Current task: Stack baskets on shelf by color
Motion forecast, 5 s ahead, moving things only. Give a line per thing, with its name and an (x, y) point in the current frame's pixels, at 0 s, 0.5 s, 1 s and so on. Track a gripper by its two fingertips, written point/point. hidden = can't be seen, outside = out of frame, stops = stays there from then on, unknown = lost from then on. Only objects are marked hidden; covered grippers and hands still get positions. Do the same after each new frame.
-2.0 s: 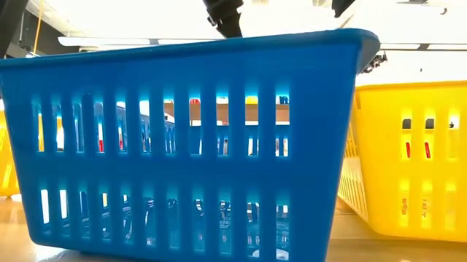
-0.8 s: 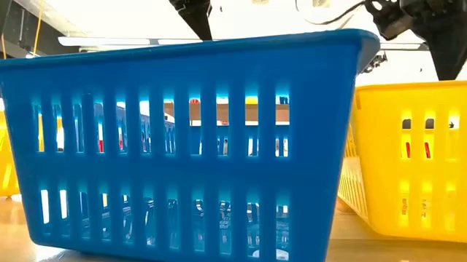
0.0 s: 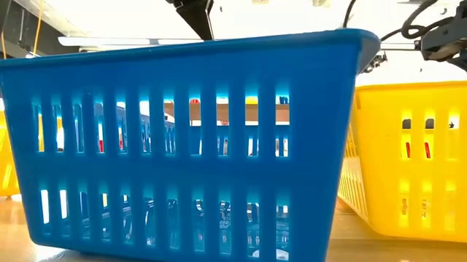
red plastic basket: (435, 163) (435, 163) (435, 163) (416, 129) (339, 32) (298, 7) (285, 8) (272, 10) (261, 11) stops
robot's left gripper: (214, 50)/(213, 51) (214, 48)/(213, 49) (227, 37)/(226, 38) (229, 21)/(227, 23) (238, 4)/(237, 7) outside outside outside (263, 14)/(264, 22) (254, 16)/(256, 24) (259, 23)/(259, 24)
robot's right gripper: outside outside outside (437, 120)/(438, 120) (356, 22)/(356, 23) (316, 9)/(316, 9) (297, 7)/(297, 7) (281, 14)/(281, 14) (280, 9)/(280, 9) outside outside

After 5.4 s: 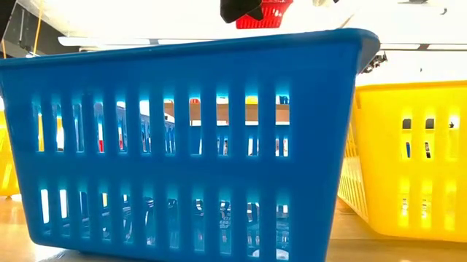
red plastic basket: (263, 9) (248, 22) (223, 22) (209, 20) (201, 27) (195, 45) hidden (194, 89) stops
robot's left gripper: (261, 24)/(261, 24) (246, 33)/(246, 33) (222, 26)/(222, 26) (205, 20)/(205, 20) (196, 27)/(196, 27) (189, 43)/(189, 43) (193, 67)/(193, 67) (191, 70)/(191, 70) (196, 69)/(196, 68) stops

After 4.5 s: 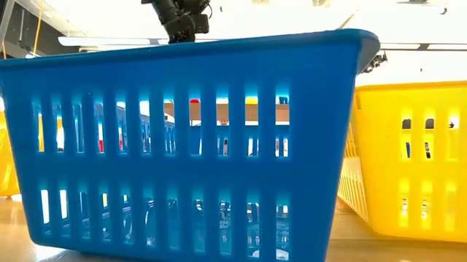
yellow plastic basket: (427, 160) (427, 160) (427, 160) (427, 160) (427, 160) (427, 160) (427, 160) (427, 160) (426, 160) (422, 153) (396, 104)
robot's left gripper: (196, 70)/(196, 69) (195, 71)/(195, 70) (190, 69)/(189, 68) (188, 55)/(185, 53) (179, 46)/(177, 43) stops

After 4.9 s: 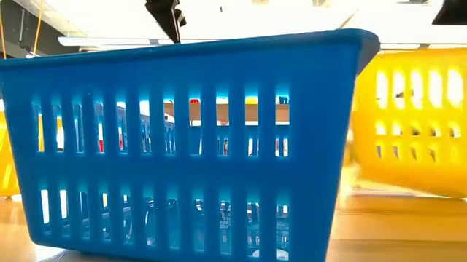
yellow plastic basket: (412, 122) (332, 33) (282, 20) (261, 29) (259, 45) (254, 54) (252, 84) (251, 90) stops
robot's left gripper: (179, 46)/(177, 43) (179, 46)/(177, 43) (180, 41)/(178, 38) (180, 37)/(177, 33) (170, 44)/(169, 41) (170, 44)/(169, 41) (170, 44)/(169, 41) (170, 44)/(169, 41) (170, 44)/(169, 41) (170, 43)/(169, 40) (170, 37)/(168, 33)
robot's right gripper: outside outside outside (275, 22)/(275, 22) (269, 41)/(269, 41) (263, 48)/(263, 48) (261, 62)/(261, 62) (264, 68)/(264, 68) (263, 69)/(263, 68) (260, 63)/(261, 62) (258, 56)/(258, 55)

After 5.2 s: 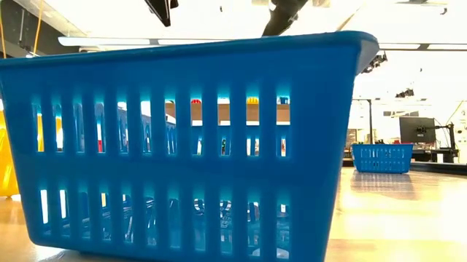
blue plastic basket: (187, 147) (187, 147) (187, 147) (187, 147) (187, 147) (187, 147) (187, 147) (187, 147) (149, 125) (133, 132) (142, 154)
robot's left gripper: (171, 31)/(169, 26) outside outside outside (175, 3)/outside (176, 58)/(180, 53) (169, 72)/(182, 64) (187, 117)/(205, 113) (182, 152)/(199, 151) (172, 162)/(190, 163) (169, 128)/(187, 126)
robot's right gripper: (260, 45)/(261, 45) (282, 13)/(281, 18) outside outside outside outside outside outside stops

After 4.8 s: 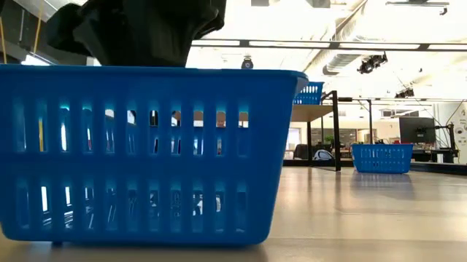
blue plastic basket: (142, 154) (142, 154) (142, 154) (155, 155) (204, 137) (253, 119) (303, 81) (342, 59) (353, 45) (366, 37) (377, 32)
robot's left gripper: (171, 146)/(189, 145) (133, 118)/(149, 120) (134, 144)/(152, 147) (149, 155)/(165, 158) (169, 157)/(170, 157) (239, 120)/(239, 120) (275, 84)/(275, 84) (308, 66)/(308, 66) (311, 65)/(311, 65) (313, 64)/(313, 63) (326, 54)/(326, 54)
robot's right gripper: outside outside outside outside outside outside outside outside outside outside (412, 28)/(393, 41)

